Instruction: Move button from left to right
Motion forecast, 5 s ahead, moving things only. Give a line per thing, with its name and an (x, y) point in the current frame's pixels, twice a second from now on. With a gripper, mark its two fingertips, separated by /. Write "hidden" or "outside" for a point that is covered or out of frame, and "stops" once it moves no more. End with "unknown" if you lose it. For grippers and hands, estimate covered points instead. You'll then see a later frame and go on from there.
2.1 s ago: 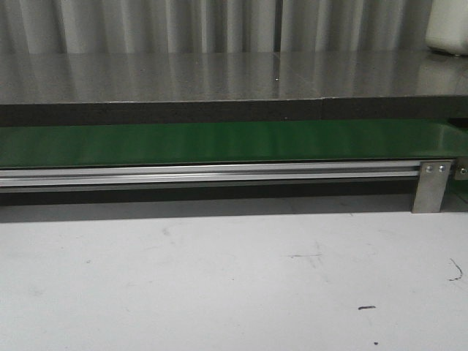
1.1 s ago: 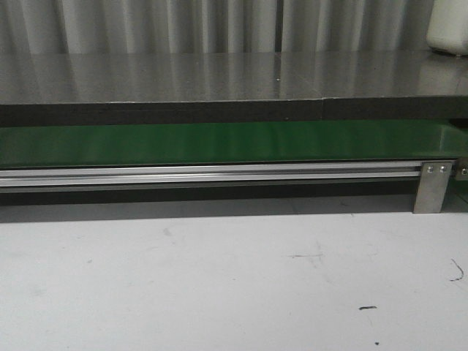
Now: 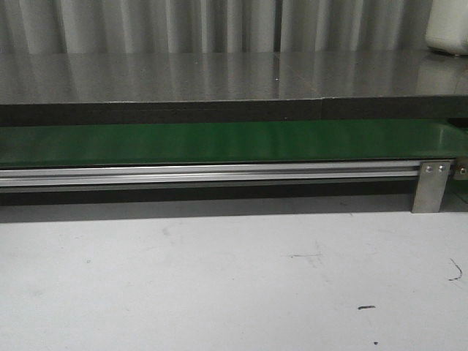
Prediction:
black push button with orange cap: hidden (9, 132) (20, 135) (48, 136) (82, 136) (116, 135) (149, 135) (182, 133) (215, 132) (248, 131) (282, 131)

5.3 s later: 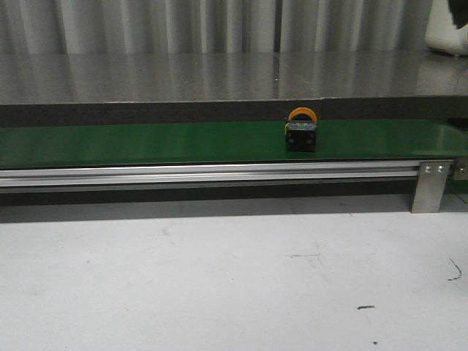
black push button with orange cap: (301, 130) (334, 129) (361, 125) (383, 119) hidden hidden hidden hidden hidden hidden hidden
black gripper: (458, 29)/(467, 26) (385, 80)/(431, 76) (361, 107)/(413, 102) (370, 118)/(407, 111) outside outside outside outside outside outside outside

